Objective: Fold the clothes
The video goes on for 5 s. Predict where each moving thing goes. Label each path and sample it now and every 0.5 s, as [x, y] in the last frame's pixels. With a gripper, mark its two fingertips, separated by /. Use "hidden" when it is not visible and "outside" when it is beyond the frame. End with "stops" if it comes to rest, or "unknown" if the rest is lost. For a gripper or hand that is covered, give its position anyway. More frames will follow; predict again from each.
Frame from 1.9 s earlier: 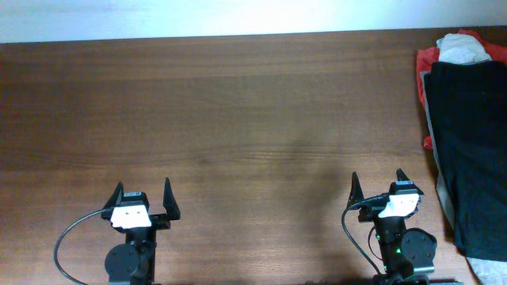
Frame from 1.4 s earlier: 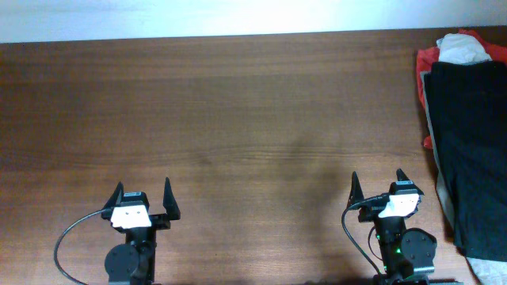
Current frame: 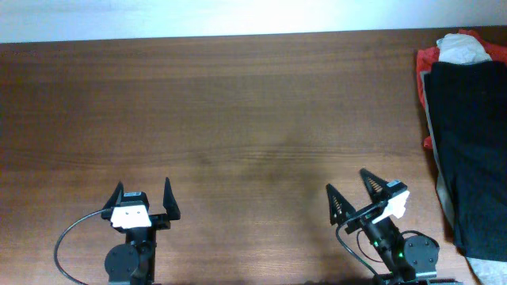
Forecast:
right gripper: [328, 184]/[363, 169] [359, 159]/[407, 142] [394, 60]/[465, 57] [410, 83]/[453, 82] [412, 86]/[454, 87] [414, 89]/[454, 92] [416, 91]/[454, 96] [419, 92]/[450, 97] [426, 93]/[444, 96] [436, 90]/[443, 91] [425, 76]/[430, 77]

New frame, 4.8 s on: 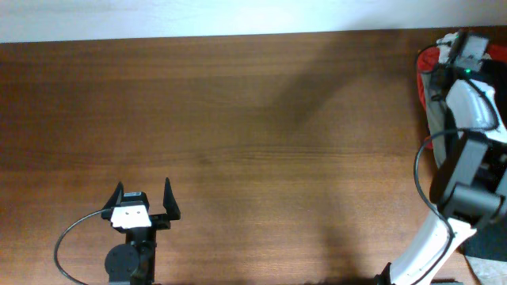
black shorts: [481, 157] [450, 150] [313, 130] [269, 134] [269, 134] [267, 135] [256, 156] stops
left gripper: [120, 182]/[167, 177] [120, 182]/[167, 177] [120, 182]/[167, 177] [120, 182]/[167, 177] [120, 182]/[167, 177] [120, 182]/[167, 177] [120, 182]/[167, 177] [120, 181]/[167, 178] [125, 171]/[168, 179] [152, 142]/[176, 166] [171, 125]/[171, 152]
right gripper: [444, 84]/[449, 85] [396, 65]/[401, 65] [240, 103]/[244, 100] [208, 122]/[219, 117] [222, 122]/[237, 116] [229, 147]/[234, 144] [210, 163]/[215, 157] [259, 118]/[256, 101] [408, 100]/[386, 78] [462, 104]/[448, 76] [479, 110]/[468, 82]

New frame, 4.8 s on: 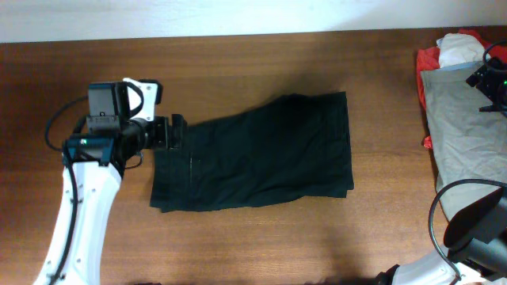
black shorts: [258, 156] [258, 156] [259, 156] [259, 156] [263, 155] [269, 154] [259, 155] [241, 152] [252, 149] [273, 139] [225, 143]
left gripper: [183, 120]/[183, 147] [152, 133]/[152, 158] [160, 138]/[160, 159] [168, 144]/[168, 160] [178, 150]/[178, 160] [183, 158]/[183, 162] [169, 161]/[168, 165] [156, 141]/[156, 145] [193, 126]/[192, 130] [240, 120]/[238, 124] [183, 123]/[181, 126]

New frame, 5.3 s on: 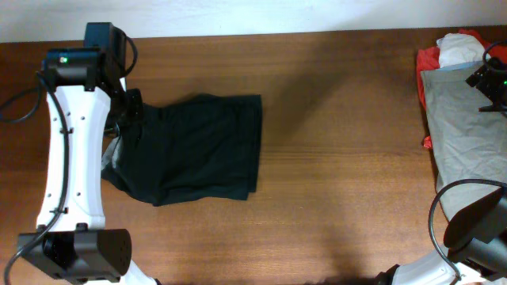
black shorts: [190, 148] [206, 142] [222, 136] [229, 132] [218, 132] [208, 132] [210, 129] [222, 129] [227, 129] [230, 130] [232, 130]
left gripper: [141, 125]/[138, 128] [155, 120]/[152, 124] [170, 116]/[166, 119] [181, 112]/[178, 115] [189, 109]/[186, 112] [196, 107]/[193, 110] [218, 106]/[215, 109] [241, 112]/[238, 115] [252, 116]/[249, 118] [259, 111]/[255, 114] [265, 107]/[262, 110]

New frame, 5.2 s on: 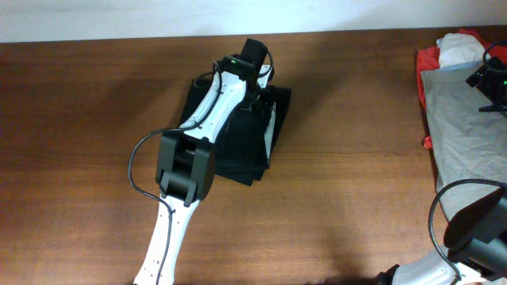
black shorts: [234, 131] [234, 131] [234, 132] [234, 135] [234, 136] [236, 134] [225, 121] [121, 104] [79, 95] [99, 74] [100, 71]
left gripper: [268, 105]/[265, 108] [259, 117]/[244, 122] [253, 137]/[233, 144] [252, 136]/[235, 145] [240, 114]/[224, 121] [217, 118]/[209, 123] [185, 116]/[183, 120] [86, 121]/[86, 126] [57, 121]/[58, 126] [90, 102]/[90, 107] [88, 98]/[89, 103]

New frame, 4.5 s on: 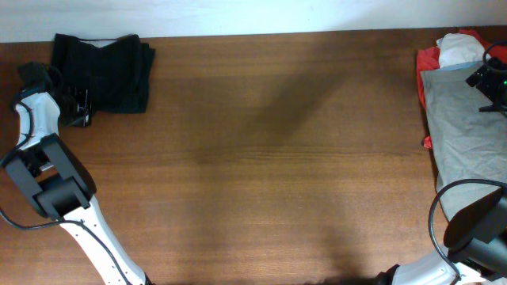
left gripper: [90, 102]/[90, 107] [88, 98]/[89, 103] [90, 96]/[90, 101] [90, 99]/[89, 114] [98, 97]/[94, 117] [118, 93]/[106, 114] [120, 106]/[110, 125] [101, 133]/[109, 144] [82, 160]/[108, 162] [103, 164]/[144, 168] [120, 170]/[173, 173]

